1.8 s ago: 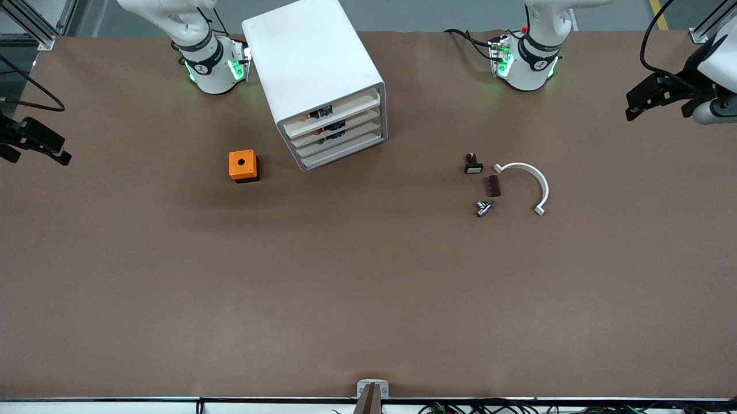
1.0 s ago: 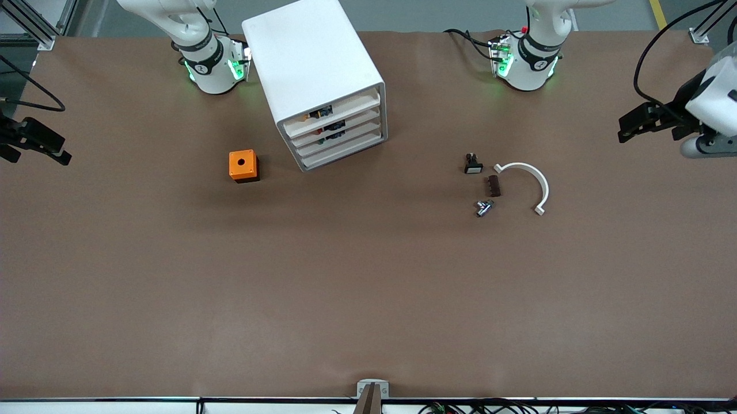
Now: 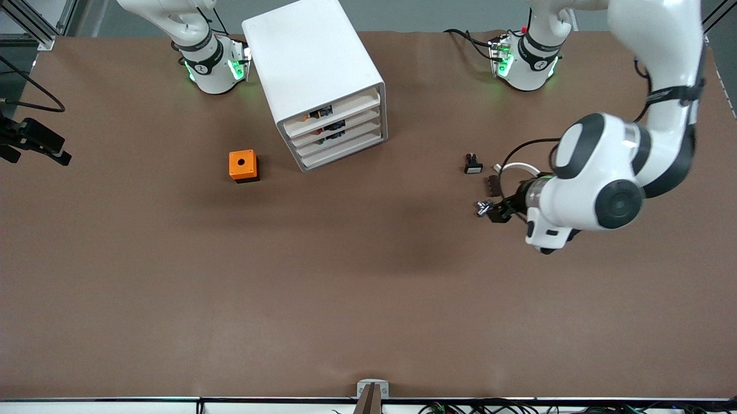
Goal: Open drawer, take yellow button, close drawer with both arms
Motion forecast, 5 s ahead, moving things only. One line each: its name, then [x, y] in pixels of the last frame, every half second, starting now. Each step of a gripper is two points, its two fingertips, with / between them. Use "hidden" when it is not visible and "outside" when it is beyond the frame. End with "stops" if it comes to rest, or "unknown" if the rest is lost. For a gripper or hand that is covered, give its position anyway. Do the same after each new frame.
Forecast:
white drawer: [319, 83] [319, 83] [319, 83] [319, 83] [319, 83] [319, 83] [319, 83] [334, 112] [340, 126] stops
yellow push button: [318, 114] [318, 114] [318, 114] [318, 114] [318, 114] [318, 114] [318, 114] [334, 137] [338, 151] stops
robot's left gripper: [493, 207]/[522, 185] [432, 214]/[449, 185] [392, 208]/[397, 174] [364, 180]/[358, 151] [357, 143]/[351, 122] [348, 124]/[343, 108] [345, 114]/[344, 110] [359, 138]/[358, 134] [368, 156]/[368, 152] [378, 176]/[376, 157] [404, 202]/[402, 172]
robot's right gripper: [20, 159]/[67, 161] [29, 166]/[75, 169] [76, 191]/[114, 197] [157, 198]/[187, 215] [204, 193]/[230, 219] [242, 188]/[263, 218] [268, 184]/[288, 216] [284, 182]/[304, 213] [295, 176]/[315, 207] [313, 151]/[335, 179] [325, 135]/[345, 162]

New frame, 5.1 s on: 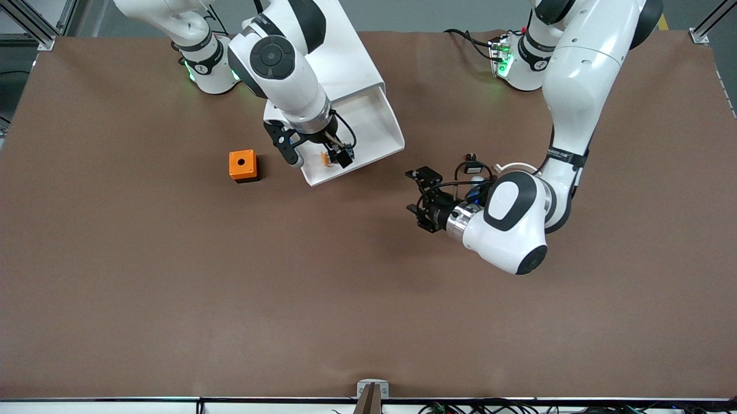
white drawer: [342, 131] [342, 131] [342, 131] [342, 131] [340, 126] [329, 105] [323, 91] [319, 83] stops
yellow push button: [337, 155] [337, 155] [334, 156] [279, 172] [204, 211] [156, 249] [161, 257] [164, 262] stops
robot's left gripper: [408, 204]/[407, 174] [428, 215]/[431, 181] [435, 222]/[450, 191] [402, 221]/[427, 199] [358, 187]/[387, 171] [334, 154]/[362, 139] [324, 134]/[351, 118] [338, 153]/[364, 132] [407, 211]/[434, 186] [493, 230]/[529, 209] [591, 204]/[638, 188]
robot's right gripper: [326, 136]/[345, 162] [333, 144]/[345, 160] [334, 149]/[341, 159] [281, 161]/[292, 171] [194, 202]/[209, 207] [150, 246]/[164, 247] [153, 255]/[165, 255] [159, 258]/[171, 257] [148, 263]/[172, 261] [101, 259]/[137, 256] [80, 224]/[123, 223]

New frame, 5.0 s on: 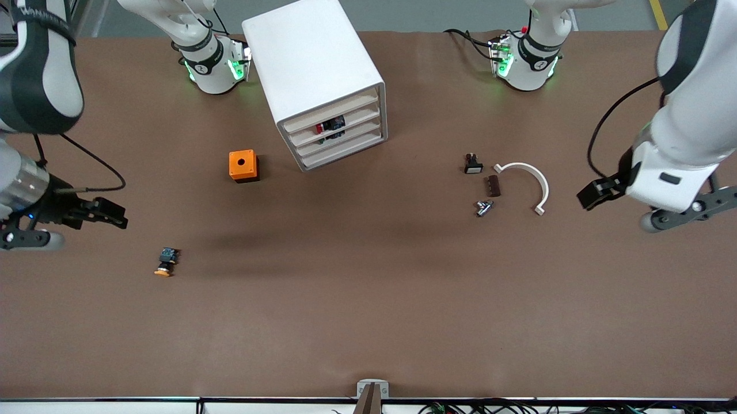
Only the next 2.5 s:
robot's left gripper: [589, 205]/[636, 189] [627, 164]/[675, 151] [628, 141]/[676, 129] [623, 137]/[674, 128] [616, 123]/[665, 116] [617, 124]/[666, 118]
robot's right gripper: [81, 225]/[123, 224] [58, 189]/[102, 192] [60, 165]/[104, 171] stops

